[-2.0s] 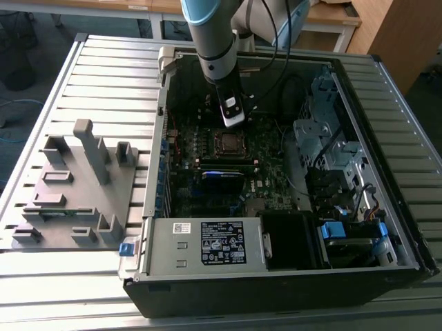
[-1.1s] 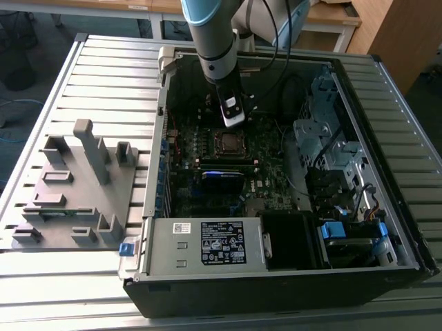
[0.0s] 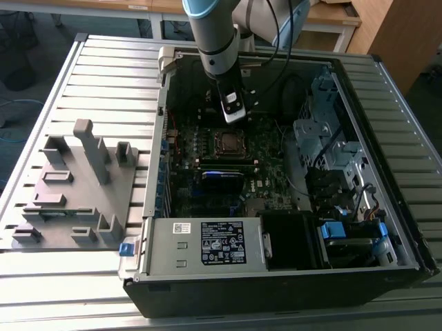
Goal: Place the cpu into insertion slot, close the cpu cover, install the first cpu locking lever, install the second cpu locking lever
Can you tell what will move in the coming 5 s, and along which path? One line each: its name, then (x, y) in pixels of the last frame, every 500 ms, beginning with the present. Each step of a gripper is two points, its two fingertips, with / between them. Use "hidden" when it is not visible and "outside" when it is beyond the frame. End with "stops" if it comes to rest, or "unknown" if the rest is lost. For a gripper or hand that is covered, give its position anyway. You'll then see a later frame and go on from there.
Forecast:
black robot gripper: (232, 121)/(236, 121) (232, 120)/(236, 119) (231, 118)/(236, 117) (230, 117)/(236, 116) (227, 117)/(236, 116) (224, 118)/(236, 117) (222, 117)/(237, 116) (221, 114)/(238, 113) (221, 111)/(238, 110) stops

